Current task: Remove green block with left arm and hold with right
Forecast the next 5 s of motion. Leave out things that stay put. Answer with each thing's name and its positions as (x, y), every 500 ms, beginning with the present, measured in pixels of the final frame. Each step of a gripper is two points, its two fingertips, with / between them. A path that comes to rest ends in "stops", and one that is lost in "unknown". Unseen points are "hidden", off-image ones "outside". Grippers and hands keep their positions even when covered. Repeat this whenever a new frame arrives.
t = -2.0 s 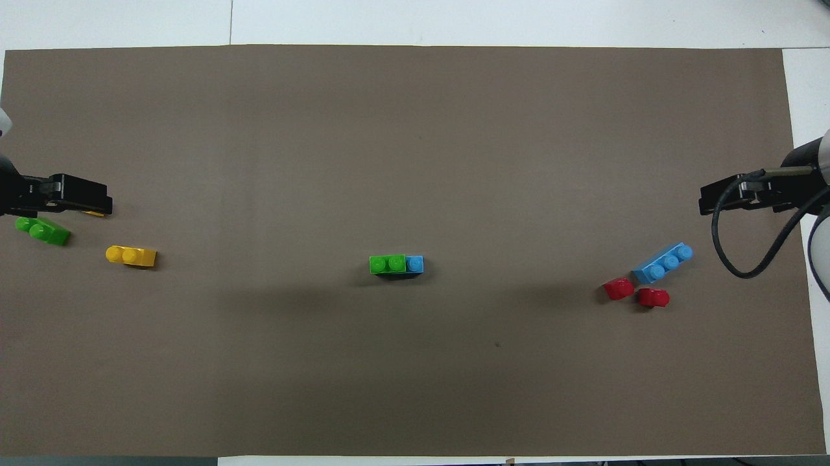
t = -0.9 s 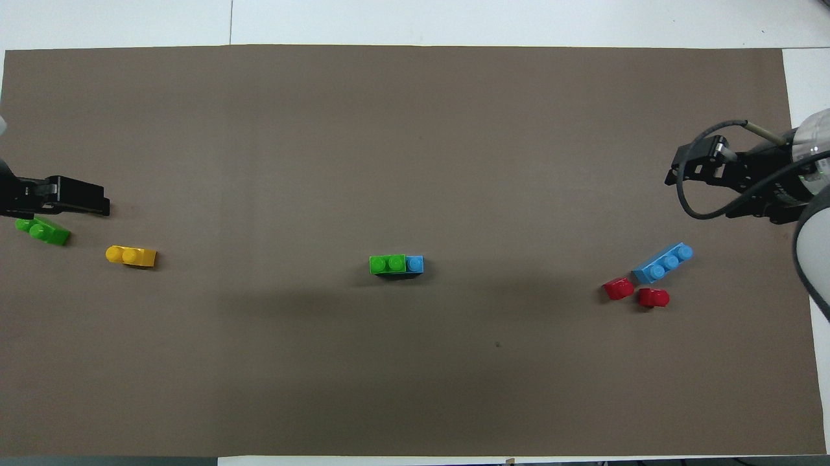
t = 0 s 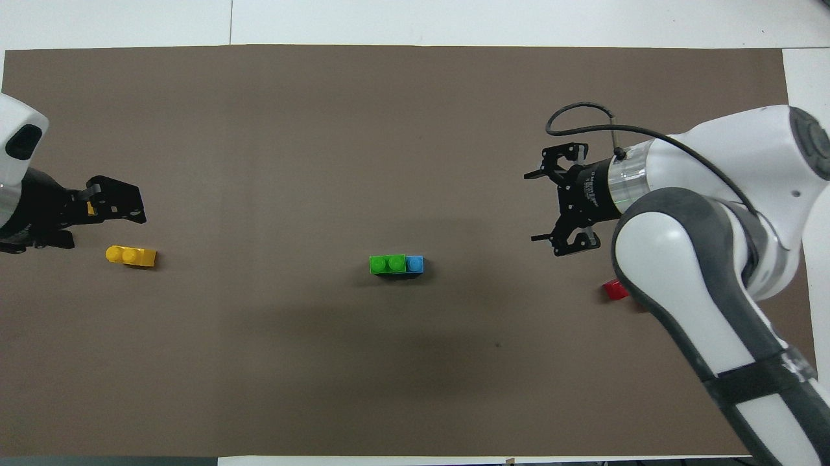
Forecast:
green block: (388, 264) (388, 264) (388, 264) (388, 264) (388, 264) (390, 257) (392, 251) (392, 247) stops
long blue block: (398, 265) (398, 265) (398, 265) (398, 265) (398, 265) (400, 258) (403, 252) (402, 249) stops
robot's left gripper: (137, 214)/(69, 238) (193, 218)/(140, 267) (245, 223)/(223, 286) (290, 229)/(289, 291) (338, 232)/(343, 287) (359, 239)/(369, 290) (379, 244)/(390, 294) (381, 234)/(392, 283) (382, 233)/(391, 281) (386, 235)/(390, 267) (385, 235)/(388, 253)
robot's right gripper: (535, 235)/(527, 180) (464, 242)/(463, 191) (440, 274)/(435, 226) (423, 282)/(422, 236) (415, 278)/(416, 241) (414, 265)/(414, 248) (418, 259)/(418, 243) stops

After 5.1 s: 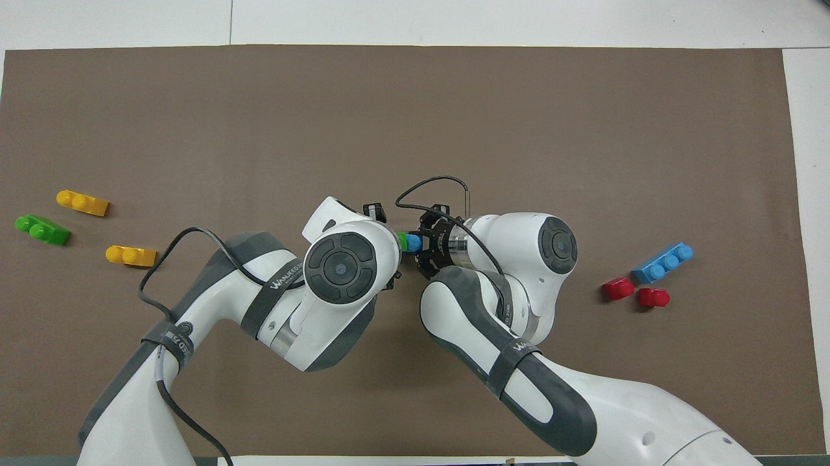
green block: (388, 241) (369, 237) (318, 228) (207, 213) (161, 200) (142, 187) (154, 186) (162, 185) stops
long blue block: (399, 242) (409, 227) (508, 197) (606, 204) (613, 213) (596, 219) stops
robot's left gripper: (383, 232)/(385, 250) (362, 227)/(366, 247) (318, 217)/(318, 237) (196, 199)/(192, 220) (127, 190)/(119, 211) (141, 173)/(135, 191) (154, 173)/(149, 189) (161, 173)/(157, 189) (159, 164)/(153, 186) (153, 144)/(140, 187) (135, 135)/(110, 179)
robot's right gripper: (412, 252)/(413, 235) (423, 237)/(425, 220) (519, 205)/(518, 187) (632, 210)/(631, 193) (619, 218)/(617, 202) (606, 226)/(604, 210) (611, 237)/(607, 203) (633, 228)/(623, 180) (696, 225)/(660, 175) (799, 230)/(731, 206) (829, 218)/(754, 211)

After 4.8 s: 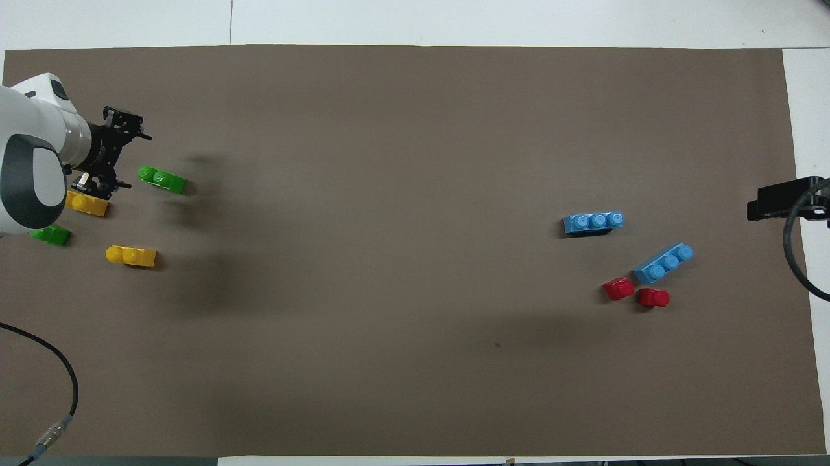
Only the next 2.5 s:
robot's left gripper: (143, 137)/(125, 181) (110, 137)/(68, 176) (95, 172)/(29, 191) (79, 216)/(4, 220) stops

